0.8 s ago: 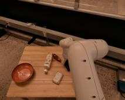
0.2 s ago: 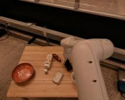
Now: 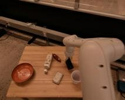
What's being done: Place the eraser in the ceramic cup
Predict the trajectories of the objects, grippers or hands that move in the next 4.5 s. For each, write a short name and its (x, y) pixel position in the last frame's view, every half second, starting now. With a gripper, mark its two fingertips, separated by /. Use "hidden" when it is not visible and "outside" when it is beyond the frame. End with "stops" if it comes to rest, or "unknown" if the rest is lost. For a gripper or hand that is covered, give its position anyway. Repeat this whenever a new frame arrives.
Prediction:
black rectangular eraser: (69, 64) (72, 60) (74, 63) (76, 66) (77, 69) (77, 71) (78, 73) (79, 74) (78, 76) (77, 79)
robot's right gripper: (68, 62)/(68, 61) (71, 56)/(72, 56) (74, 57)/(75, 57) (77, 60)/(77, 60) (77, 63)/(77, 63) (76, 66)/(78, 66) (73, 66)/(82, 67) (71, 67)/(85, 67) stops

